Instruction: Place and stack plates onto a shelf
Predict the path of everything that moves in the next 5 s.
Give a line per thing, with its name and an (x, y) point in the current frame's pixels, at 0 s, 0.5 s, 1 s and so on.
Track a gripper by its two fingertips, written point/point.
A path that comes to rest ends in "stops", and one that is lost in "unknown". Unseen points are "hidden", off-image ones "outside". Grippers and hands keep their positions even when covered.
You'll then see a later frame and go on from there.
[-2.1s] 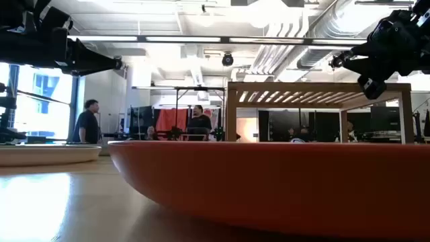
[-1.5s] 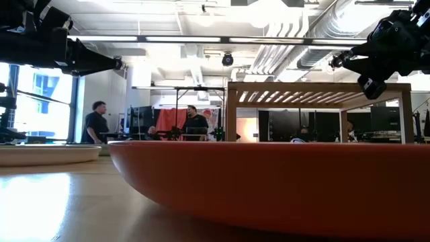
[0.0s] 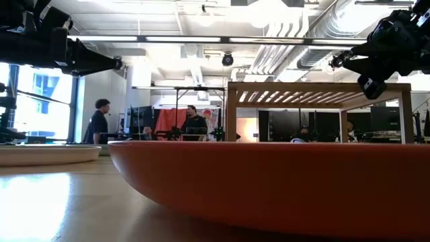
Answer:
robot's left gripper: (116, 65)/(116, 63) (116, 65)/(116, 63) (116, 65)/(116, 63) (116, 67)/(116, 60) (116, 67)/(117, 59) (116, 68)/(117, 60) (114, 69)/(116, 61) (106, 29)/(105, 19) (100, 6)/outside outside (142, 12)/(144, 4)
robot's right gripper: (351, 55)/(345, 65) (352, 55)/(345, 65) (352, 55)/(345, 65) (352, 55)/(345, 65) (350, 54)/(344, 65) (349, 52)/(344, 65) (348, 51)/(344, 64) outside outside outside outside/(337, 13)

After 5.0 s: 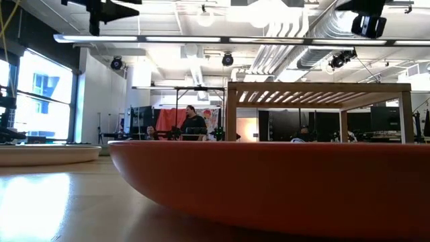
cream plate: (39, 155) (39, 155) (39, 155) (39, 155) (39, 155) (39, 155) (39, 155) (38, 155) (37, 155) (36, 155) (49, 139)
robot's left gripper: (141, 12)/(143, 3) (151, 31)/(152, 22) (130, 64)/(133, 53) (114, 92)/(122, 82) (105, 116)/(116, 109) (96, 135)/(109, 129) (88, 150)/(102, 146) (85, 158)/(99, 154) (85, 160)/(94, 157) (87, 158)/(89, 158) (96, 137)/(98, 137)
robot's right gripper: outside/(337, 11) (335, 32)/(336, 47) (319, 36)/(321, 50) (302, 44)/(306, 57) (303, 45)/(306, 57) (303, 44)/(306, 57) (305, 46)/(307, 58) (306, 48)/(308, 60) stops

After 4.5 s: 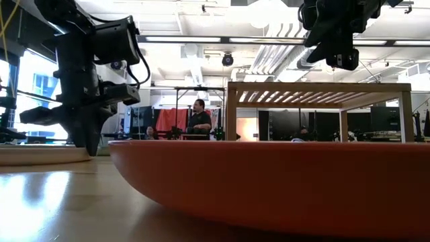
cream plate: (36, 155) (49, 139) (63, 122) (81, 105) (117, 81) (153, 58) (164, 55) (163, 66) (169, 71) (174, 69) (180, 64)
robot's left gripper: (87, 158)/(89, 158) (96, 137)/(98, 137) (96, 102)/(96, 102) (99, 78)/(99, 78) (117, 58)/(117, 58) (144, 47)/(144, 47) (136, 52)/(136, 52) (130, 64)/(130, 64) (139, 74)/(139, 74) (146, 69)/(146, 69) (156, 64)/(156, 64)
robot's right gripper: (307, 48)/(309, 60) (305, 50)/(307, 61) (299, 44)/(302, 56) (282, 19)/(283, 33) outside outside outside (237, 30)/(242, 37) (217, 46)/(224, 52) (214, 55)/(221, 60) (215, 57)/(222, 62)

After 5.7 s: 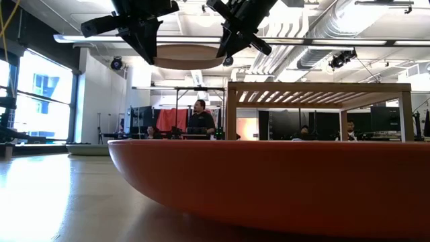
cream plate: (187, 56) (187, 59) (197, 62) (216, 62) (243, 62) (256, 70) (261, 77) (263, 79) stops
robot's left gripper: (156, 64)/(155, 65) (155, 68)/(149, 70) (157, 60)/(153, 63) (161, 42)/(159, 45) (159, 51)/(159, 53) (158, 55)/(159, 57) (157, 57)/(159, 59) (157, 57)/(159, 59) (157, 58)/(159, 59) (157, 58)/(158, 60) (145, 63)/(146, 64)
robot's right gripper: (218, 59)/(218, 59) (220, 61)/(220, 61) (230, 67)/(230, 67) (245, 61)/(245, 61) (267, 66)/(267, 66) (276, 74)/(276, 74) (278, 82)/(278, 82) (279, 85)/(279, 85) (280, 86)/(281, 87) (275, 75)/(278, 78) (273, 32)/(276, 37)

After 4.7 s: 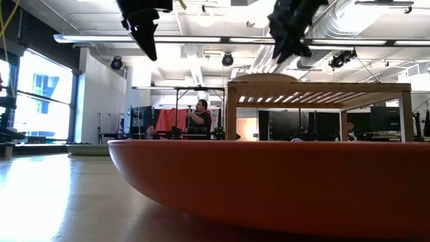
robot's left gripper: (154, 60)/(155, 61) (138, 65)/(139, 66) (123, 76)/(123, 78) (97, 88)/(97, 87) (49, 92)/(42, 90) outside outside outside outside outside outside
robot's right gripper: (274, 57)/(277, 60) (278, 29)/(280, 34) (302, 40)/(303, 45) (319, 56)/(322, 62) (320, 57)/(320, 64) (319, 57)/(317, 64) (317, 58)/(315, 65) (317, 58)/(315, 64) (312, 56)/(310, 63) stops

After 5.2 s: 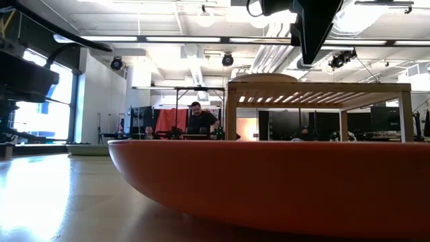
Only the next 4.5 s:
peach plate: hidden hidden (1, 132) (71, 89) (143, 76) (169, 75) (181, 75) (187, 73) (198, 66) (206, 62)
robot's left gripper: outside outside outside (84, 77)/(84, 77) (122, 71)/(122, 71) (145, 69)/(145, 69) (158, 68)/(158, 68) (160, 70)/(160, 70) (175, 63)/(175, 63) (179, 61)/(179, 61)
robot's right gripper: (311, 56)/(309, 63) (311, 56)/(309, 63) (307, 56)/(306, 63) (275, 51)/(275, 57) (223, 29)/(226, 36) (216, 37)/(220, 43) (219, 45)/(223, 50) (220, 32)/(224, 38) (226, 40)/(231, 45) (235, 49)/(236, 49)

